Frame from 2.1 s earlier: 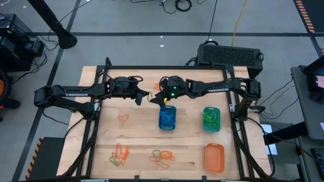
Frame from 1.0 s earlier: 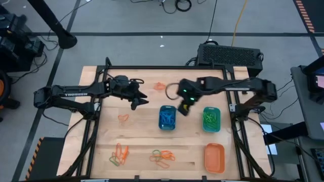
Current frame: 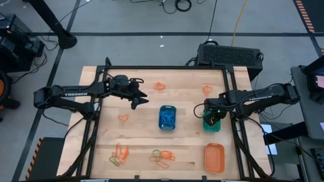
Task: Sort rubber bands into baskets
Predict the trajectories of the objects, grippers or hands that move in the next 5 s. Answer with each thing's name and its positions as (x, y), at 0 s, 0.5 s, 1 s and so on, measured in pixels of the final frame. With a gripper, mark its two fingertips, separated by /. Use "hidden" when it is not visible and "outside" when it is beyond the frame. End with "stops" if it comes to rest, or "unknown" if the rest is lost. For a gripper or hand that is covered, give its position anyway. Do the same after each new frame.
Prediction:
robot's left gripper: (147, 96)/(148, 101) (147, 96)/(148, 101) (147, 108)/(147, 113) (131, 132)/(132, 137) (109, 155)/(113, 160) (107, 154)/(111, 160) (107, 158)/(110, 162) (109, 161)/(111, 164) (104, 154)/(108, 159) (108, 156)/(113, 163) (110, 160)/(114, 166)
robot's right gripper: (214, 121)/(215, 120) (213, 125)/(217, 123) (196, 126)/(198, 124) (185, 120)/(185, 116) (184, 121)/(183, 116) (178, 125)/(178, 122) (177, 133)/(178, 130) (177, 134)/(178, 131) (177, 134)/(178, 131) (178, 137)/(179, 133) (179, 138)/(180, 134)

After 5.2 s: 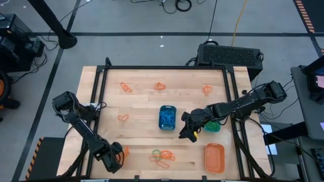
green rubber band: hidden hidden hidden hidden hidden hidden (150, 126) (159, 125) (164, 120) stops
orange rubber band: hidden hidden hidden hidden (119, 153) (117, 155) (114, 158) stops
robot's left gripper: (110, 159)/(113, 163) (110, 161)/(110, 161) (111, 151)/(111, 151) (109, 153)/(109, 153) (103, 152)/(103, 152) (106, 148)/(106, 148) (145, 127)/(145, 127) (155, 125)/(155, 125) (159, 121)/(159, 121) (160, 118)/(160, 118) (160, 118)/(160, 118)
robot's right gripper: (179, 138)/(180, 134) (179, 138)/(180, 135) (179, 138)/(179, 135) (176, 138)/(177, 134) (176, 137)/(176, 134) (174, 136)/(174, 133) (169, 126)/(169, 123) (166, 121)/(166, 117) (166, 122)/(166, 117) (166, 121)/(166, 116) (166, 119)/(166, 116)

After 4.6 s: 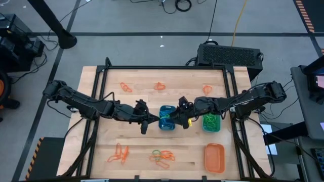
green rubber band: (165, 117) (165, 118) (166, 119) (167, 120) hidden hidden hidden hidden hidden (210, 119) (210, 119)
robot's left gripper: (160, 118)/(160, 118) (160, 119)/(160, 119) (161, 118)/(161, 119) (156, 123)/(157, 128) (150, 127)/(151, 133) (153, 127)/(154, 133) (153, 129)/(154, 135) (151, 137)/(152, 143) (156, 158)/(156, 165) (158, 152)/(160, 159) (152, 145)/(156, 151)
robot's right gripper: (166, 120)/(166, 116) (166, 119)/(166, 116) (166, 118)/(166, 118) (171, 121)/(171, 121) (205, 127)/(205, 127) (218, 117)/(218, 117) (218, 116)/(219, 115) (216, 117)/(221, 114) (218, 119)/(222, 115) (193, 136)/(194, 131) (192, 148)/(193, 142)

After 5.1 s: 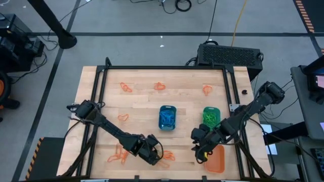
green rubber band: hidden hidden hidden (168, 143) (168, 139) (169, 134) hidden hidden hidden hidden (210, 120)
robot's left gripper: (153, 147)/(157, 152) (153, 151)/(154, 153) (157, 148)/(157, 148) (166, 138)/(166, 138) (167, 134)/(167, 134) (170, 131)/(170, 131) (169, 131)/(171, 135) (168, 132)/(170, 137) (168, 132)/(171, 136) (162, 133)/(164, 138) (162, 118)/(162, 124)
robot's right gripper: (192, 149)/(193, 143) (191, 150)/(192, 144) (191, 150)/(192, 144) (176, 144)/(177, 138) (171, 138)/(172, 131) (171, 136)/(172, 132) (183, 129)/(183, 129) (206, 115)/(206, 115) (210, 116)/(211, 114) (209, 117)/(213, 112) (184, 117)/(187, 115)

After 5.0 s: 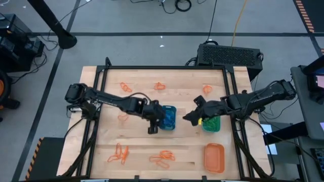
twisted orange rubber band: (126, 151) (126, 151) (126, 151) hidden hidden hidden hidden (164, 128) stops
robot's left gripper: (162, 118)/(162, 124) (147, 105)/(148, 111) (121, 115)/(125, 120) (122, 146)/(125, 150) (124, 151)/(127, 155) (124, 152)/(125, 153) (134, 143)/(134, 144) (158, 133)/(158, 133) (163, 129)/(163, 129) (164, 127)/(164, 127) (162, 126)/(163, 129)
robot's right gripper: (184, 117)/(187, 115) (181, 124)/(182, 119) (181, 125)/(181, 118) (179, 125)/(180, 118) (175, 126)/(176, 120) (174, 126)/(175, 119) (174, 126)/(175, 119) (164, 130)/(165, 123) (162, 129)/(164, 122) (163, 128)/(164, 124) (164, 126)/(164, 126)

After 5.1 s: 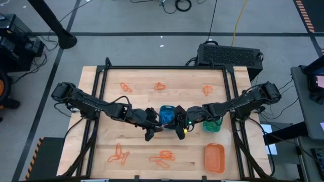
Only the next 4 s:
twisted orange rubber band: (164, 126) hidden hidden hidden hidden (213, 158) stops
robot's left gripper: (162, 125)/(163, 130) (157, 128)/(158, 134) (159, 118)/(160, 124) (159, 112)/(161, 117) (157, 96)/(160, 102) (149, 85)/(153, 88) (151, 84)/(156, 88) (154, 87)/(155, 89) (156, 89)/(157, 89)
robot's right gripper: (165, 126)/(165, 126) (197, 143)/(197, 143) (213, 154)/(213, 154) (216, 155)/(217, 154) (215, 161)/(219, 157) (204, 159)/(207, 156) (197, 148)/(199, 145) (196, 146)/(199, 144) (195, 145)/(198, 142)

